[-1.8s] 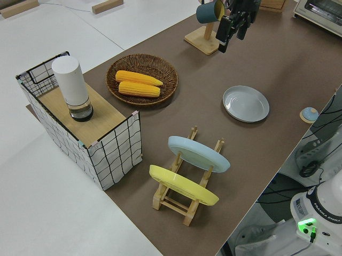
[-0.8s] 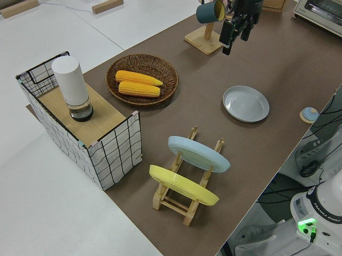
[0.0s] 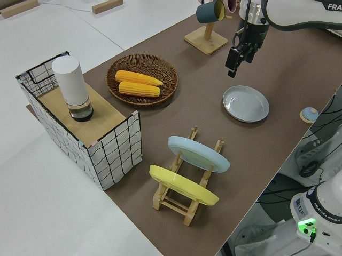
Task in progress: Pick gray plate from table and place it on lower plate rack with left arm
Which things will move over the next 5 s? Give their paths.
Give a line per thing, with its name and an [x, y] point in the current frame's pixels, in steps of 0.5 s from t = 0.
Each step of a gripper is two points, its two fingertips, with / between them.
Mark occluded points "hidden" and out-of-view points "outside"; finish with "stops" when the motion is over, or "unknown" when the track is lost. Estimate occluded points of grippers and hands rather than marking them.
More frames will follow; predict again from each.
gray plate: [246, 104] [246, 104] [246, 104] [246, 104] [246, 104] [245, 104] [245, 103] [242, 99] [240, 93] [243, 73] [242, 74]
black robot gripper: [231, 76]/[248, 62] [230, 89]/[245, 75] [228, 102]/[243, 88] [227, 112]/[241, 100] [229, 114]/[238, 105] [230, 116]/[236, 110] [231, 115]/[234, 112] [230, 109]/[232, 106] [229, 101]/[231, 97] [230, 80]/[232, 77] [230, 78]/[232, 75]

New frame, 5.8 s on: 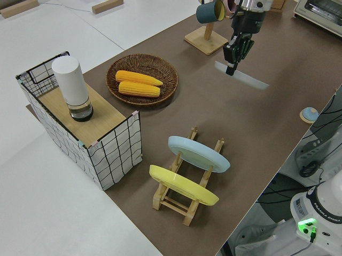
gray plate: [242, 75] [234, 85] [226, 95] [218, 105] [217, 119] [215, 124] [213, 127] [211, 131] stops
black robot gripper: [229, 74]/[231, 71] [223, 79]/[225, 77] [216, 84]/[218, 82] [210, 90]/[212, 88] [211, 105]/[213, 104] [209, 107]/[212, 108] [206, 108]/[210, 111] [203, 108]/[209, 114] [207, 104]/[214, 107] [211, 82]/[221, 79] [215, 60]/[228, 50]

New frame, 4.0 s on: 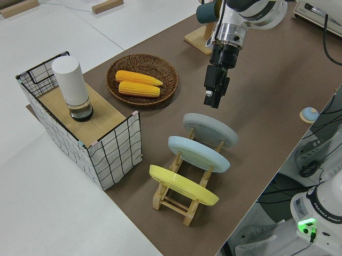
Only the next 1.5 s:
black robot gripper: [207, 104]/[214, 107] [211, 82]/[221, 79] [215, 60]/[228, 50] [218, 43]/[234, 28]

